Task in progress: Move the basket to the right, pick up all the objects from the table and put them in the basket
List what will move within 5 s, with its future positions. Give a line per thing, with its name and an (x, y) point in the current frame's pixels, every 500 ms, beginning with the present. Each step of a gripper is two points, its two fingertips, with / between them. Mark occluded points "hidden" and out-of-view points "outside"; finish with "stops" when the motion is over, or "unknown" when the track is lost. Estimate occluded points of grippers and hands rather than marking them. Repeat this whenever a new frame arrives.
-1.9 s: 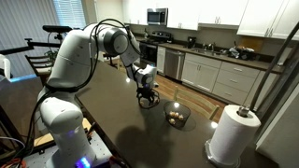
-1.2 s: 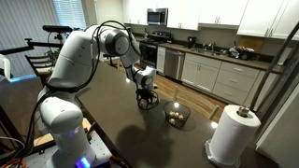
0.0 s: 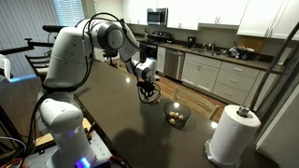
small tan garlic-like bulb: (147, 94) (153, 91) (156, 90) (162, 91) (167, 93) (172, 96) (173, 107) (174, 117) stops
gripper: (147, 100)/(145, 99) (154, 95)/(152, 95) (157, 94)/(155, 93) (162, 94)/(161, 93) (167, 95)/(166, 94) (171, 97)/(170, 96) (174, 100)/(173, 99) (174, 101)/(171, 97) (170, 99)/(165, 92) (161, 97)/(154, 91) (156, 99)/(148, 94)

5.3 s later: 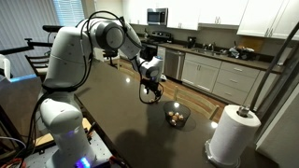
gripper: (156, 99)/(148, 94) (159, 97)/(151, 93) (162, 99)/(154, 94) (162, 101)/(154, 96) (159, 103)/(152, 98) (157, 103)/(152, 100) (155, 102)/(154, 101) (155, 101)/(154, 101) (157, 101)/(154, 99) (160, 101)/(153, 97) (161, 101)/(153, 97)

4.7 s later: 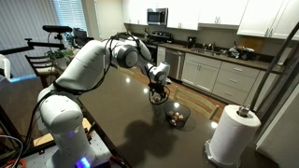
small tan garlic-like bulb: (157, 99) (157, 99) (157, 99) (157, 97) (158, 95) (159, 93) (159, 91) (159, 90) (160, 89) (162, 90) (165, 91)
gripper: (161, 101)/(153, 96) (160, 101)/(153, 97) (160, 101)/(153, 98) (159, 100)/(155, 99) (159, 99)/(157, 98) (159, 97)/(157, 97) (161, 94)/(159, 93) (160, 92)/(158, 92) (160, 92)/(158, 91) (163, 92)/(161, 91) (166, 93)/(164, 92)

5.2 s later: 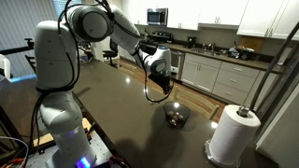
small tan garlic-like bulb: (166, 92) (168, 95) (169, 98) (171, 103) (171, 118) stops
gripper: (167, 94)/(165, 93) (168, 97)/(166, 96) (170, 100)/(169, 99) (172, 102)/(170, 99) (173, 103)/(168, 96) (169, 99)/(163, 93) (161, 98)/(154, 92) (155, 100)/(147, 95) (153, 101)/(145, 96) (155, 100)/(146, 96) (158, 99)/(149, 96)

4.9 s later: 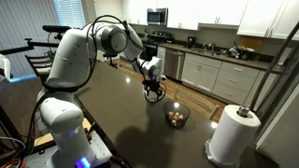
small tan garlic-like bulb: (152, 101) (152, 101) (152, 101) (152, 101) (152, 101) (152, 101) (153, 99) (156, 95) (160, 92) (163, 89) (164, 90)
gripper: (157, 99)/(148, 96) (159, 101)/(150, 97) (157, 102)/(148, 99) (156, 103)/(148, 100) (156, 104)/(148, 101) (155, 104)/(151, 103) (154, 103)/(151, 102) (157, 98)/(154, 97) (161, 94)/(158, 93) (164, 93)/(162, 92) (166, 93)/(164, 92)

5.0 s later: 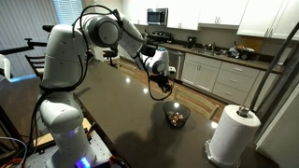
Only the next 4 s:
small tan garlic-like bulb: (164, 90) (167, 93) (169, 96) (171, 98) (173, 104) (173, 115) stops
gripper: (166, 93)/(164, 92) (168, 96)/(166, 95) (169, 99)/(167, 97) (171, 101)/(169, 99) (174, 103)/(172, 101) (176, 104)/(172, 99) (176, 103)/(171, 95) (174, 103)/(169, 96) (174, 102)/(168, 96)

